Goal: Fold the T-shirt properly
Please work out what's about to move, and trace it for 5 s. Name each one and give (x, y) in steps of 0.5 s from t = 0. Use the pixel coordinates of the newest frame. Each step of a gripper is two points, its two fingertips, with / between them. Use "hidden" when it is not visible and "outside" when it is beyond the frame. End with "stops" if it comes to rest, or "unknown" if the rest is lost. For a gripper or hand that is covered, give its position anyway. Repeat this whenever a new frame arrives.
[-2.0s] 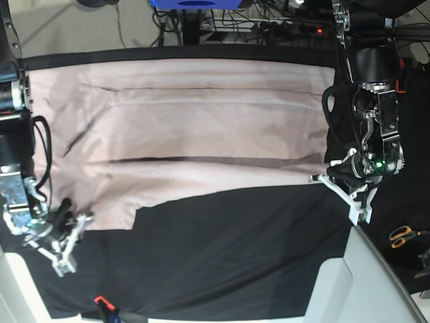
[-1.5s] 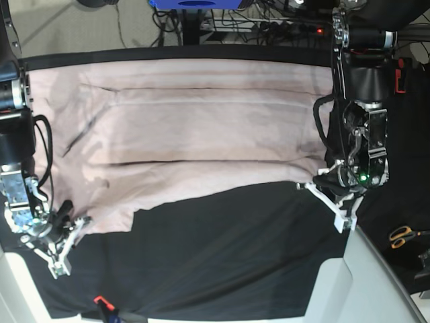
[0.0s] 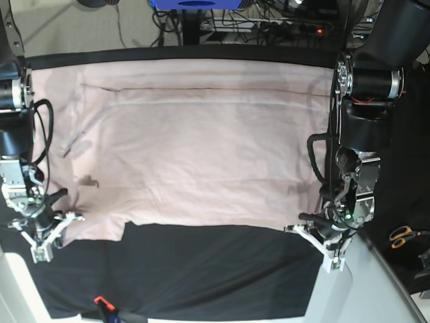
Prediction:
pale pink T-shirt: (169, 145) (168, 143) (168, 143) (169, 144) (169, 144) (169, 144) (168, 143) (164, 136) (162, 130) stops
robot's left gripper: (311, 243)/(310, 243) (304, 214)/(303, 214) (308, 201)/(307, 201) (311, 222)/(310, 222) (310, 225)/(309, 224) (311, 223)/(310, 223) (309, 221)/(308, 220) (305, 189)/(304, 189) (318, 153)/(317, 153) stops
robot's right gripper: (60, 248)/(59, 248) (56, 225)/(55, 225) (58, 215)/(57, 215) (64, 240)/(63, 240) (68, 235)/(67, 235) (68, 244)/(67, 245) (56, 250)/(56, 251) (55, 217)/(55, 217) (58, 194)/(57, 194) (62, 221)/(40, 222) (61, 208)/(41, 206)

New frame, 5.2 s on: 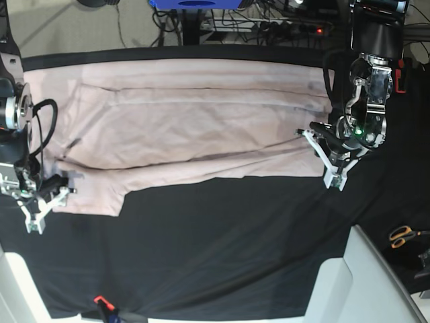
pale pink T-shirt: (163, 128) (163, 128) (163, 128) (163, 128) (163, 128) (162, 132) (164, 139) stops
robot's left gripper: (319, 153)/(318, 153) (319, 154)/(318, 154) (319, 155)/(318, 155) (319, 154)/(318, 154) (319, 154)/(318, 154) (320, 160)/(318, 160) (325, 200)/(324, 199) (325, 200)/(324, 200) (328, 224)/(327, 224) (326, 204)/(325, 204) (325, 189)/(323, 188)
robot's right gripper: (64, 204)/(44, 201) (58, 223)/(58, 223) (64, 205)/(35, 202) (66, 203)/(39, 200) (62, 202)/(59, 201) (62, 237)/(61, 237) (79, 259)/(78, 259) (87, 252)/(85, 253) (65, 270)/(64, 270) (64, 245)/(53, 246) (75, 221)/(55, 220)

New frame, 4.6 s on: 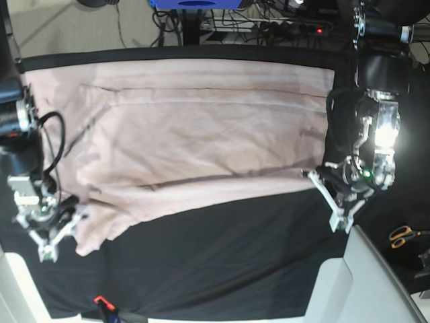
pale pink T-shirt: (164, 139) (163, 138) (163, 137) (164, 135) (163, 132) (163, 132) (163, 131) (163, 134) (165, 137) (163, 133) (163, 124)
robot's left gripper: (325, 194)/(324, 194) (325, 189)/(323, 188) (324, 188)/(323, 188) (324, 187)/(323, 187) (323, 178)/(322, 178) (323, 172)/(322, 171) (326, 173)/(325, 173) (326, 189)/(325, 189) (328, 195)/(327, 194) (330, 176)/(329, 176) (327, 145)/(326, 145)
robot's right gripper: (68, 239)/(51, 239) (75, 216)/(58, 216) (71, 211)/(70, 211) (69, 191)/(68, 191) (63, 222)/(45, 218) (73, 208)/(57, 203) (65, 205)/(65, 205) (68, 243)/(68, 243) (71, 252)/(71, 252) (68, 222)/(68, 222) (67, 185)/(67, 185)

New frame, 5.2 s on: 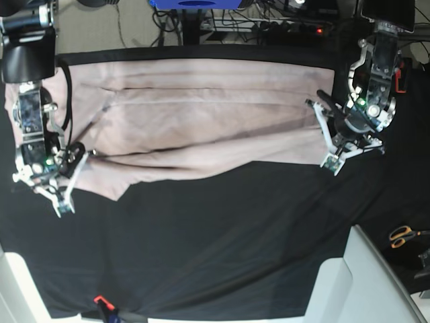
pale pink T-shirt: (163, 120) (164, 113) (164, 111) stops
robot's left gripper: (331, 141)/(330, 141) (337, 137)/(336, 136) (334, 126)/(333, 125) (333, 120)/(332, 119) (332, 117)/(331, 116) (332, 117)/(331, 116) (332, 116)/(331, 115) (330, 115)/(328, 115) (330, 115)/(329, 114) (331, 110)/(330, 110) (331, 111)/(330, 111)
robot's right gripper: (64, 176)/(63, 176) (59, 152)/(58, 152) (53, 154)/(53, 154) (54, 136)/(54, 136) (58, 122)/(58, 122) (72, 111)/(71, 111) (72, 106)/(72, 106) (76, 102)/(76, 102) (38, 143)/(17, 139) (25, 161)/(8, 153) (28, 158)/(18, 153)

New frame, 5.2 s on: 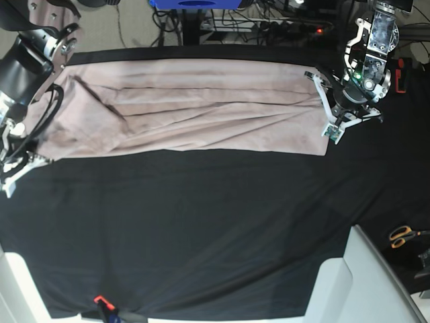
robot's left gripper: (331, 111)/(330, 111) (332, 113)/(331, 112) (333, 118)/(332, 118) (333, 118)/(332, 118) (332, 122)/(331, 121) (333, 118)/(332, 118) (334, 113)/(333, 113) (336, 130)/(335, 129) (349, 133)/(318, 120) (363, 119)/(332, 109) (343, 104)/(311, 98)
robot's right gripper: (35, 156)/(29, 153) (22, 140)/(21, 139) (26, 138)/(26, 138) (15, 149)/(7, 145) (33, 160)/(30, 160) (43, 153)/(41, 153) (32, 152)/(30, 152) (13, 164)/(9, 163) (12, 165)/outside (20, 145)/(7, 144) (24, 141)/(10, 139)

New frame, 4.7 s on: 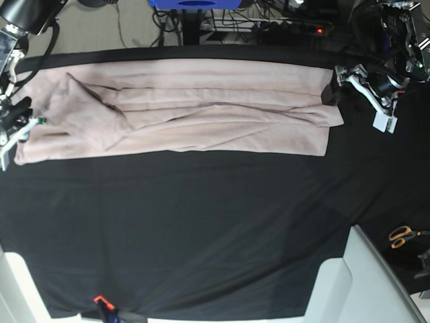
pale pink T-shirt: (167, 108) (167, 108) (165, 108) (153, 107) (129, 109) (123, 109) (122, 109) (119, 109) (114, 108) stops
robot's left gripper: (354, 110)/(324, 104) (329, 108)/(298, 100) (310, 107)/(308, 107) (269, 111)/(267, 110) (180, 108)/(177, 106) (160, 112)/(158, 110) (153, 109)/(151, 107) (116, 113)/(105, 90) (134, 132)/(120, 111) (174, 178)/(152, 160) (343, 113)/(342, 113)
robot's right gripper: (23, 143)/(10, 142) (24, 140)/(11, 139) (24, 140)/(11, 139) (26, 137)/(13, 136) (27, 137)/(13, 136) (26, 137)/(13, 136) (26, 139)/(13, 138) (26, 139)/(13, 138) (28, 140)/(15, 138) (53, 161)/(38, 163) (170, 105)/(166, 108)

